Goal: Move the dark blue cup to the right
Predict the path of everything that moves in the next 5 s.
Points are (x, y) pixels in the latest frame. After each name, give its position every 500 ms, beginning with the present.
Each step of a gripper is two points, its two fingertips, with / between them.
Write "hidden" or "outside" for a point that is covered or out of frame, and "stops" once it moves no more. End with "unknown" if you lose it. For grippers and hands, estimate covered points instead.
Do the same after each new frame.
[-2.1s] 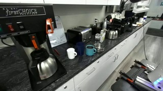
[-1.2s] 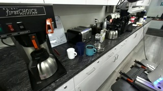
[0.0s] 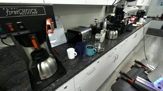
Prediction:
black robot gripper: (110, 23)/(117, 25) (107, 23)/(115, 26) (103, 26)/(110, 28) (102, 26)/(110, 28) (98, 28)/(105, 30) (93, 30)/(100, 33) (90, 31)/(97, 34) (88, 32)/(95, 35) (85, 34)/(92, 37) (82, 37)/(90, 40) (82, 38)/(89, 40)

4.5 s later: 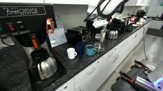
dark blue cup: (80, 49) (80, 49) (80, 49) (80, 49) (80, 49) (80, 49) (80, 48) (79, 47) (79, 47) (79, 44) (81, 40)
black robot gripper: (83, 37)/(90, 40) (82, 38)/(89, 40) (81, 39)/(88, 41) (81, 41)/(87, 43) (79, 42)/(86, 45) (79, 44)/(84, 45) (81, 44)/(83, 45) (81, 44)/(82, 45) (81, 44)/(82, 44) (82, 40)/(83, 41) (84, 36)/(85, 37)

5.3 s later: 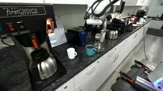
dark blue cup: (83, 37) (89, 35) (93, 35) (97, 35) (98, 35) (104, 34) (105, 37) (106, 40) (105, 41) (104, 42) (105, 42)
black robot gripper: (86, 33)/(87, 34) (92, 31)/(93, 32) (96, 31)/(98, 31) (100, 30)/(102, 31) (101, 31)/(102, 31) (107, 30)/(108, 31) (108, 34)/(109, 34) (108, 36)/(109, 37) (107, 37)/(108, 38) (106, 38)/(107, 39) (106, 39)/(109, 39)

